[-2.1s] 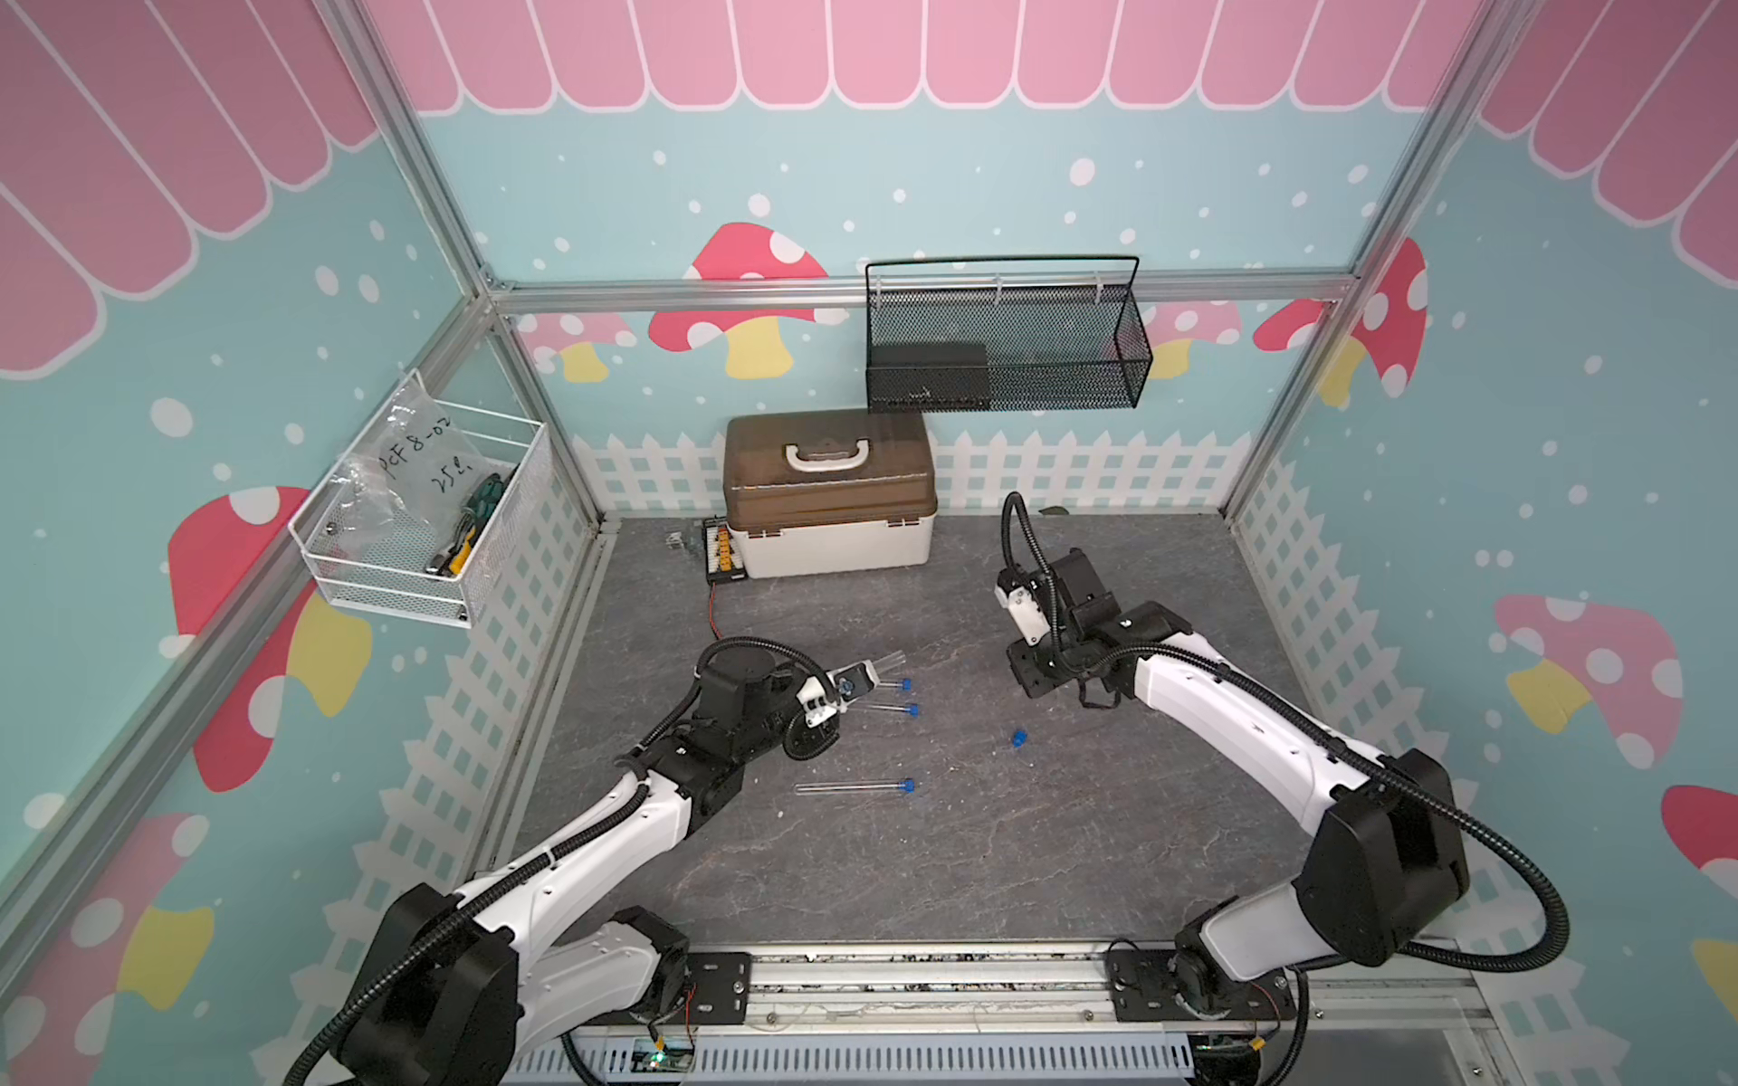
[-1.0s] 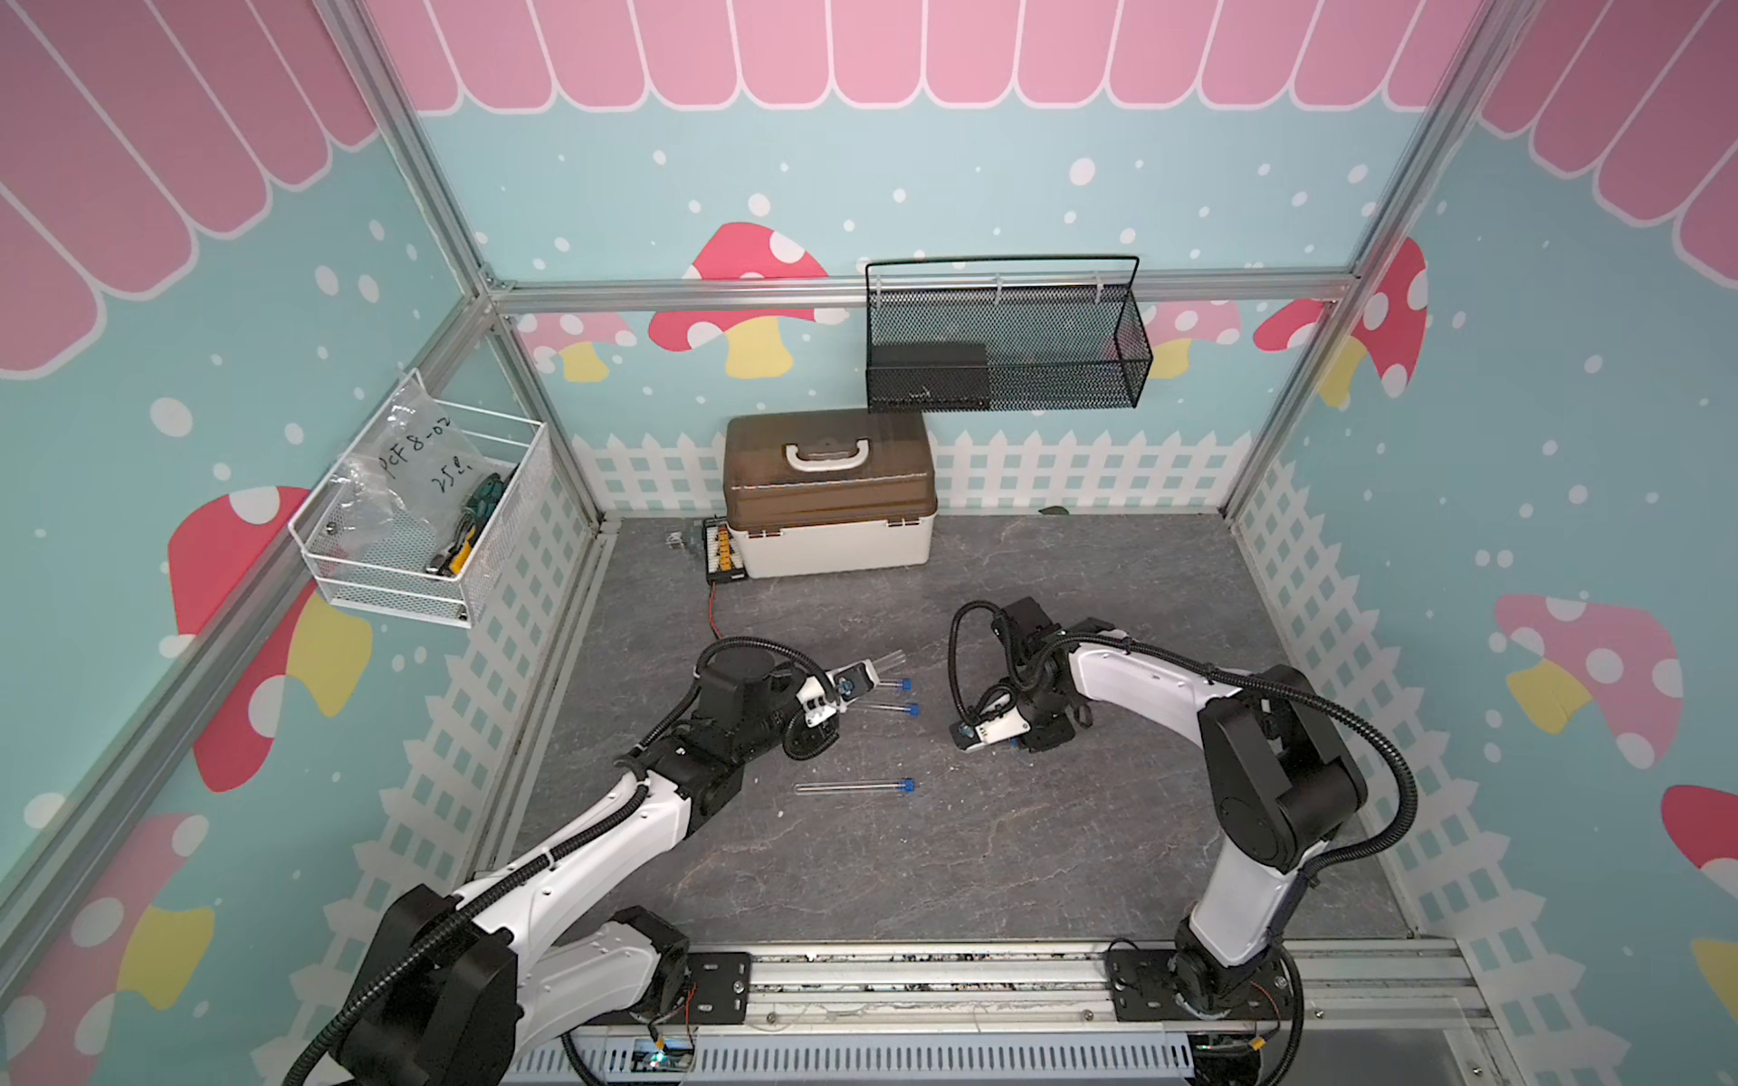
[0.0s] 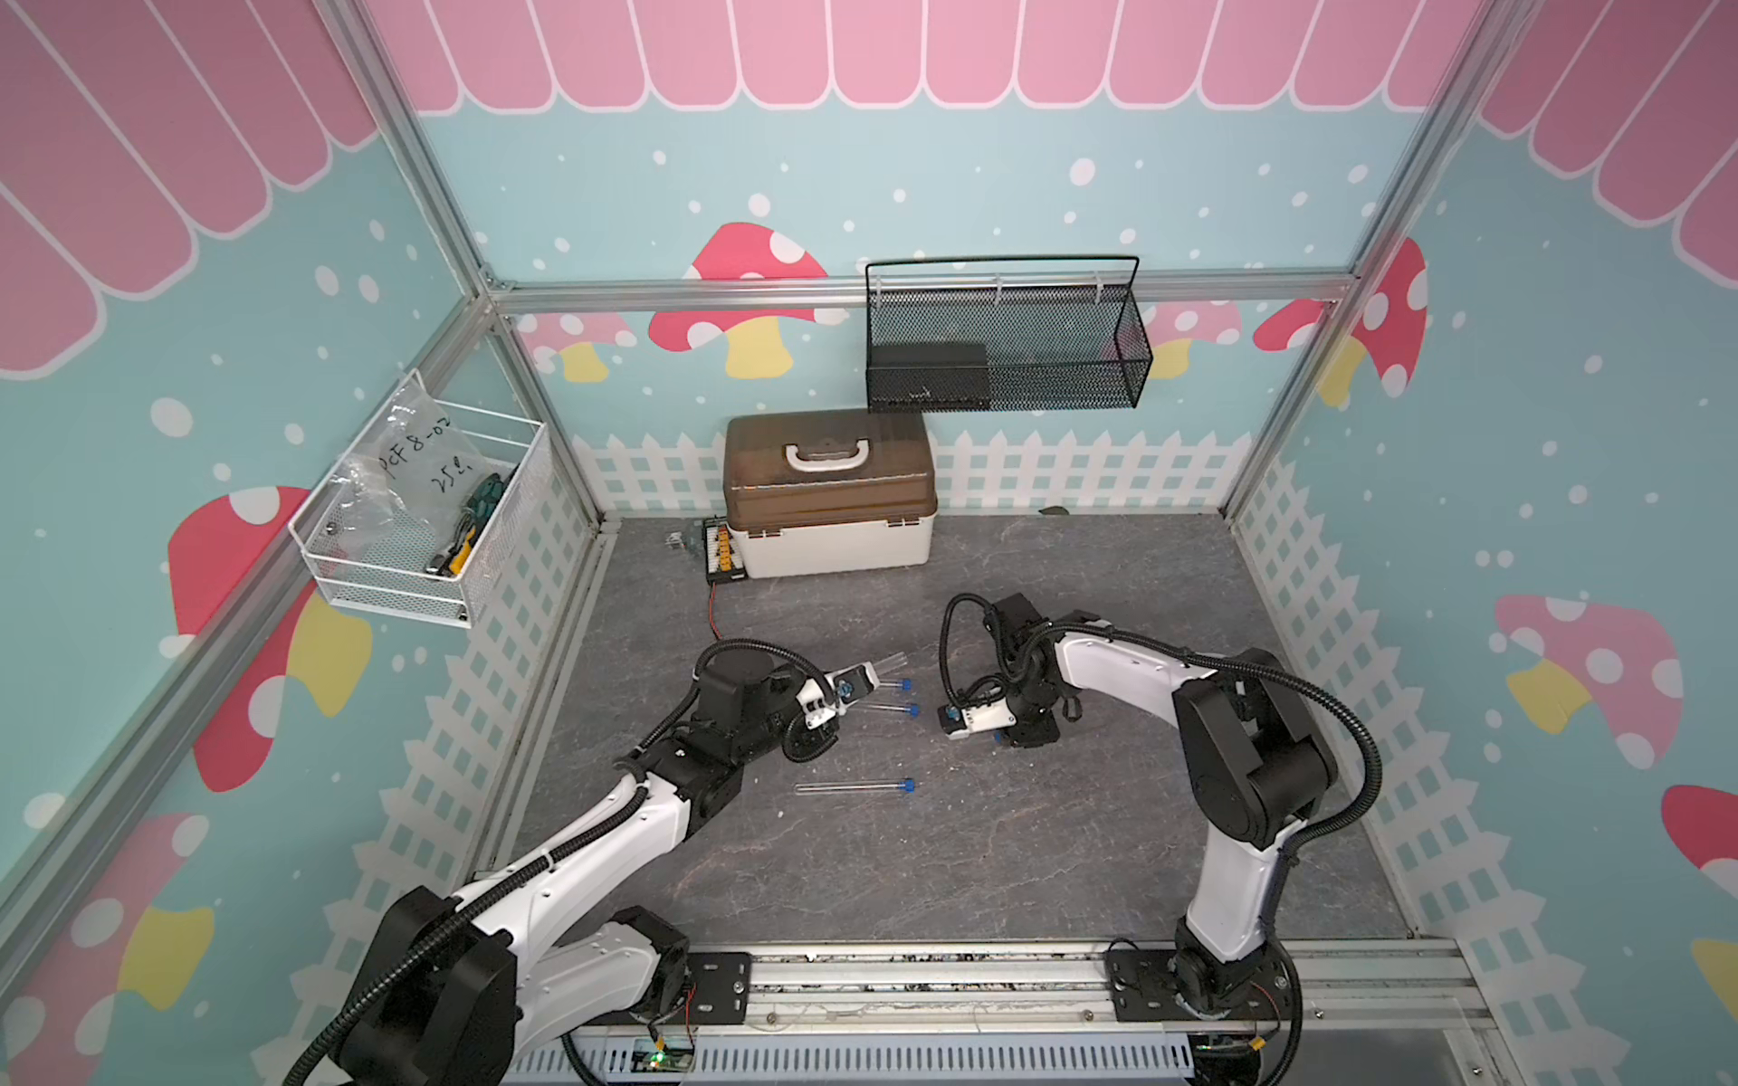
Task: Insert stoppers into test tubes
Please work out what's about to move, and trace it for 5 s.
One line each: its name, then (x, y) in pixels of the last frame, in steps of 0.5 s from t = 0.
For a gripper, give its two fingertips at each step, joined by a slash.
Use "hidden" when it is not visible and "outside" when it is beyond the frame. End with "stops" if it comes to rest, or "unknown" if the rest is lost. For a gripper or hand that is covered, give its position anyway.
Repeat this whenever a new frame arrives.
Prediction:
blue stopper: hidden (1002, 738) (1002, 738) (1002, 738) (1000, 738) (996, 732) (989, 723) (973, 718) (959, 723) stops
clear test tube: (853, 676) (853, 676) (853, 676) (853, 676) (853, 676) (859, 684) (871, 707) (881, 728) stops
robot's left gripper: (847, 675)/(851, 684) (847, 676)/(852, 685) (848, 676)/(852, 685) (848, 676)/(852, 685) (848, 676)/(852, 685) (848, 677)/(852, 686) (868, 701)/(869, 711) (874, 719)/(874, 728) stops
robot's right gripper: (1009, 744)/(1004, 730) (1012, 744)/(1008, 729) (1011, 744)/(1007, 730) (1011, 744)/(1007, 730) (1008, 743)/(1005, 733) (1005, 744)/(1003, 738) (1001, 733)/(1001, 728) (974, 730)/(975, 725) (962, 734)/(963, 728) stops

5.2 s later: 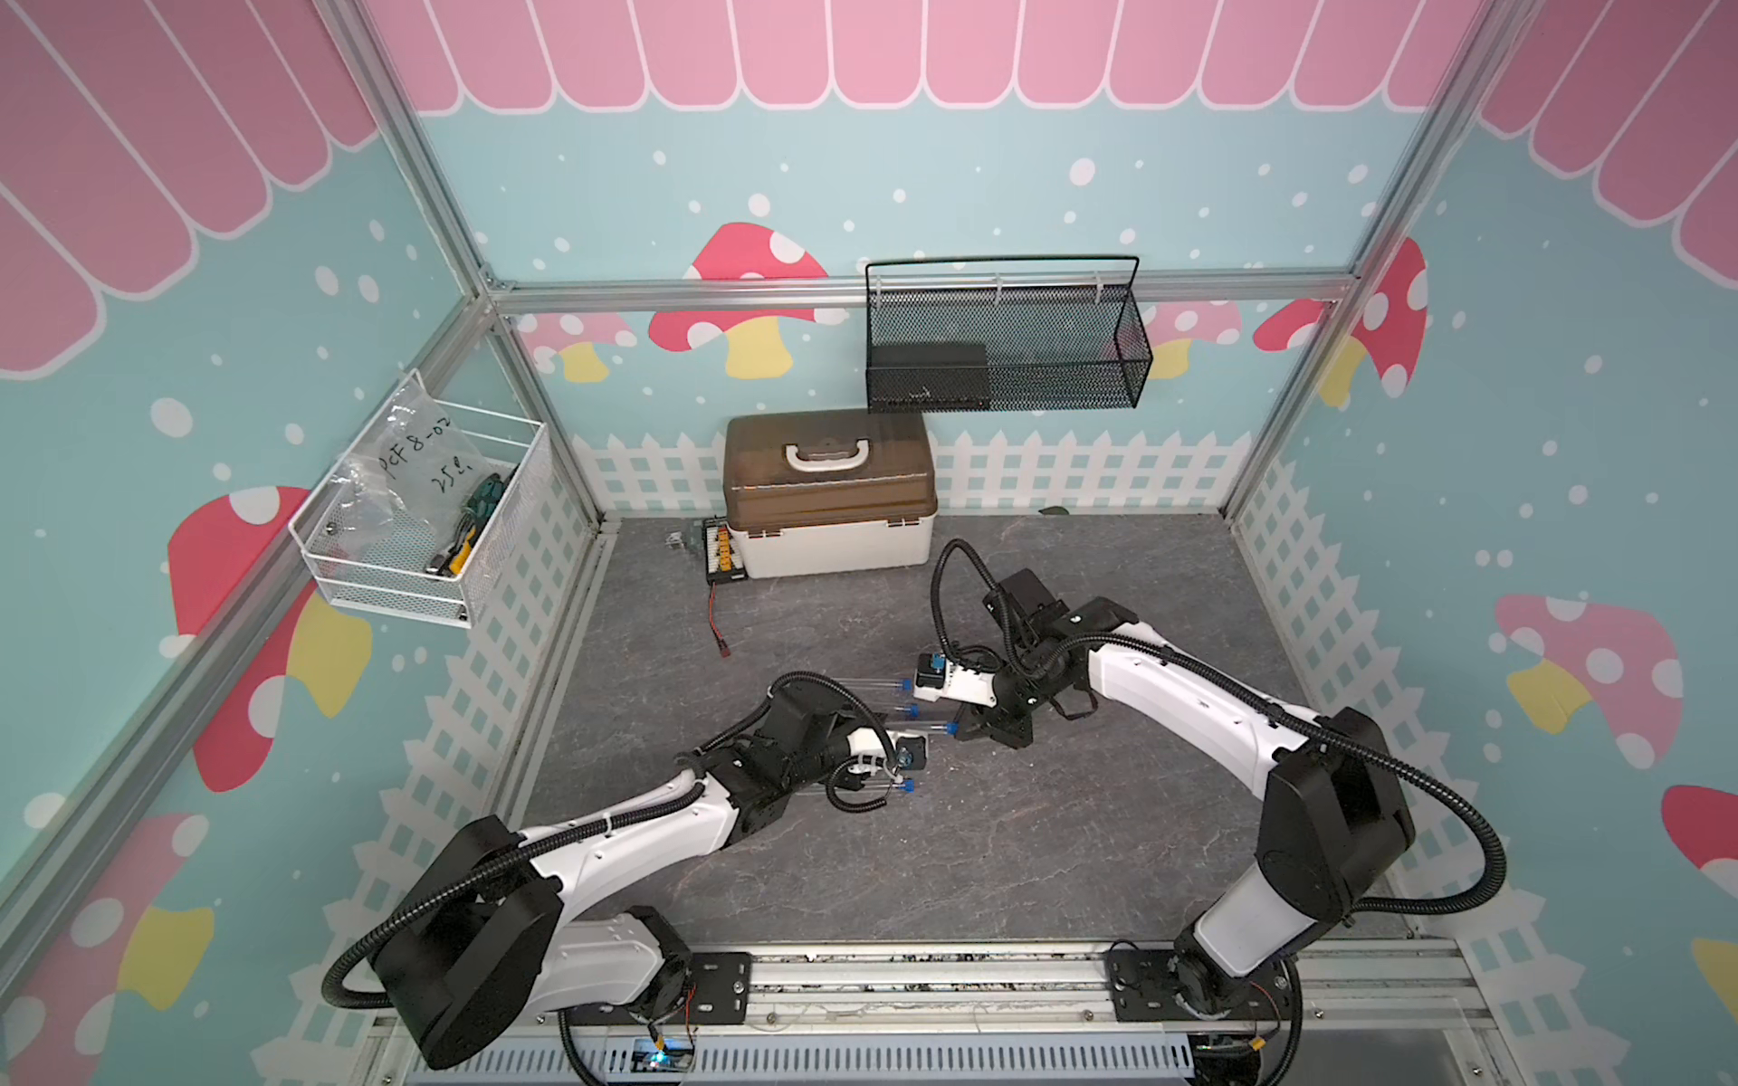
blue stopper: (953, 728) (957, 732) (955, 735) (952, 739) (949, 742) (947, 744) (948, 746) (953, 763) (943, 777) (921, 758) (923, 741)
clear test tube: (894, 725) (898, 729) (895, 730) (892, 735) (890, 741) (888, 744) (889, 745) (893, 757) (887, 769) (867, 755) (869, 739)
robot's left gripper: (884, 718)/(885, 727) (889, 720)/(889, 729) (887, 718)/(886, 726) (887, 724)/(887, 733) (889, 740)/(890, 750) (889, 747)/(890, 756) (892, 756)/(894, 766) (910, 756)/(910, 766) (872, 749)/(871, 759) (861, 754)/(860, 763) (860, 737)/(860, 746)
robot's right gripper: (959, 736)/(959, 731) (963, 743)/(963, 739) (957, 743)/(958, 740) (954, 741)/(955, 738) (950, 747)/(951, 743) (949, 750)/(950, 746) (951, 751)/(951, 747) (927, 731)/(929, 703) (986, 695)/(1003, 673) (1004, 673)/(1024, 655) (1007, 679)/(1027, 660)

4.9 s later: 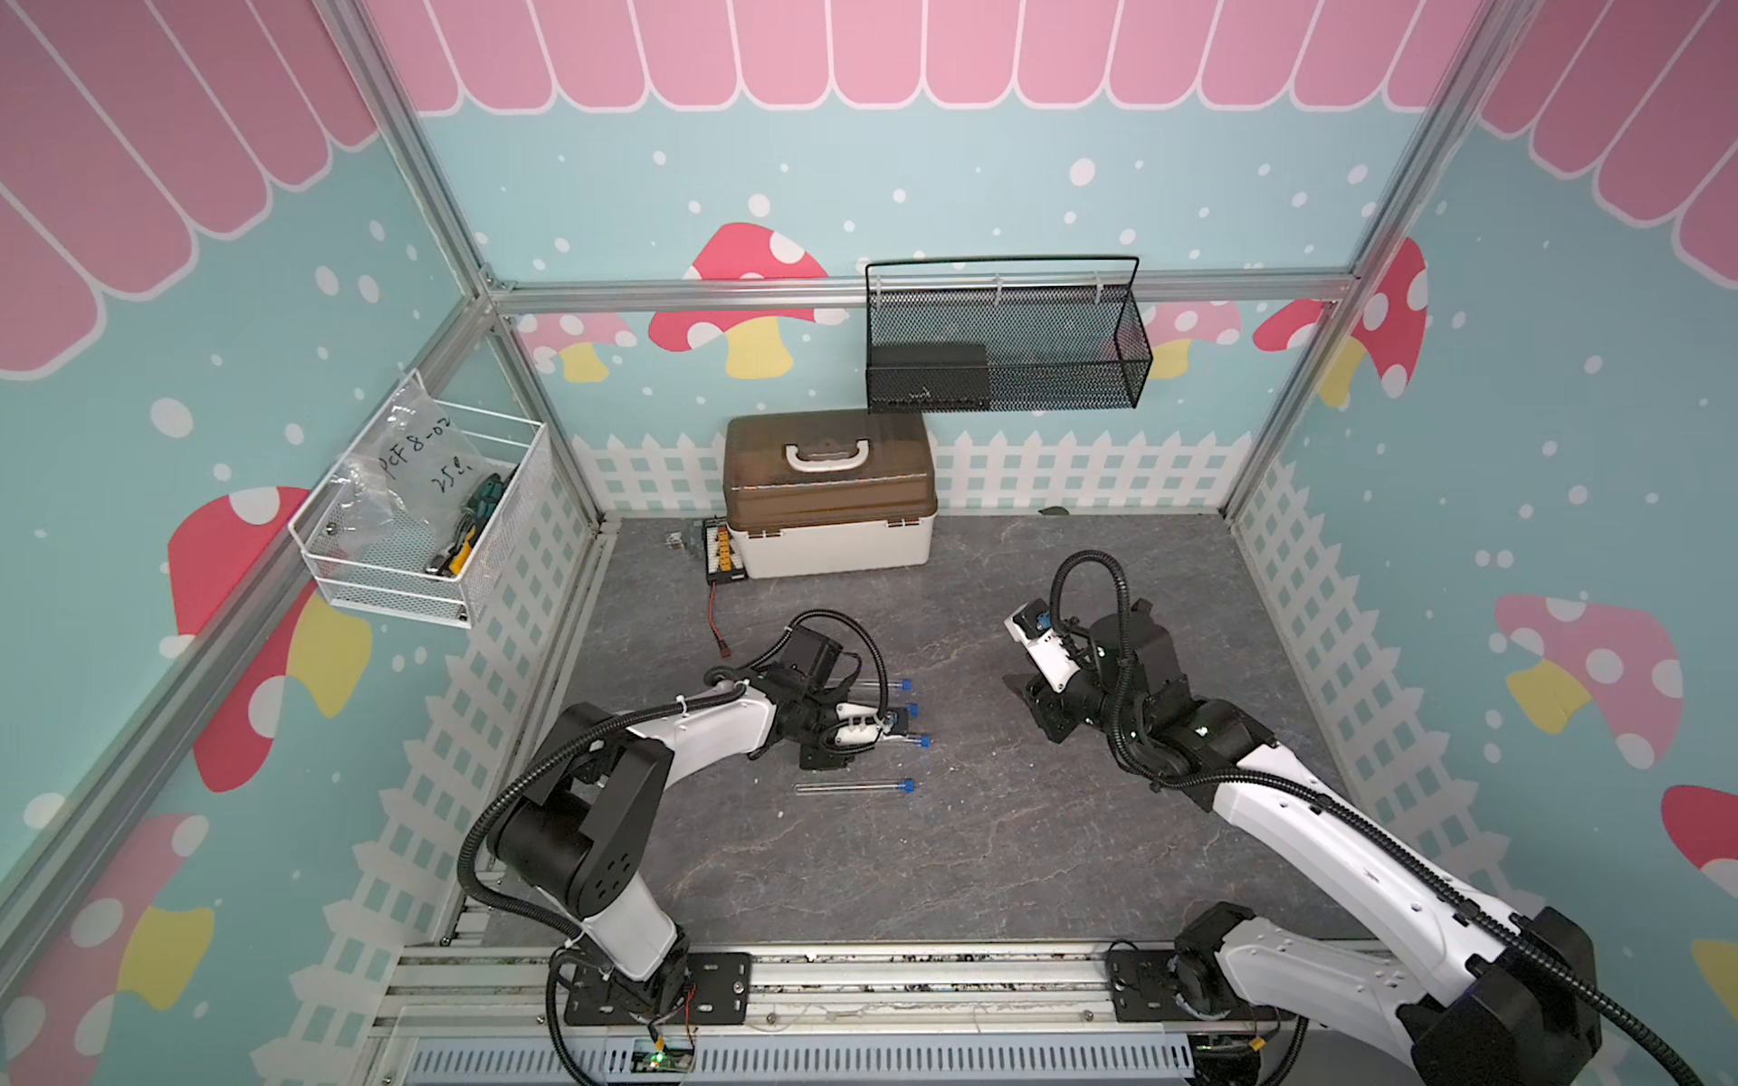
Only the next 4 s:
robot's left gripper: (861, 737)/(861, 746) (858, 736)/(858, 744) (861, 734)/(860, 744) (861, 732)/(860, 746) (862, 727)/(861, 747) (836, 640)/(859, 670) (656, 651)/(703, 645) (669, 660)/(713, 655) (674, 644)/(718, 638)
robot's right gripper: (1007, 678)/(1027, 660) (1008, 678)/(1028, 660) (1010, 680)/(1030, 662) (1013, 685)/(1032, 667) (1016, 686)/(1035, 668) (1050, 656)/(1081, 642) (1133, 658)/(1168, 656) (1139, 673)/(1178, 673) (1135, 660)/(1205, 666)

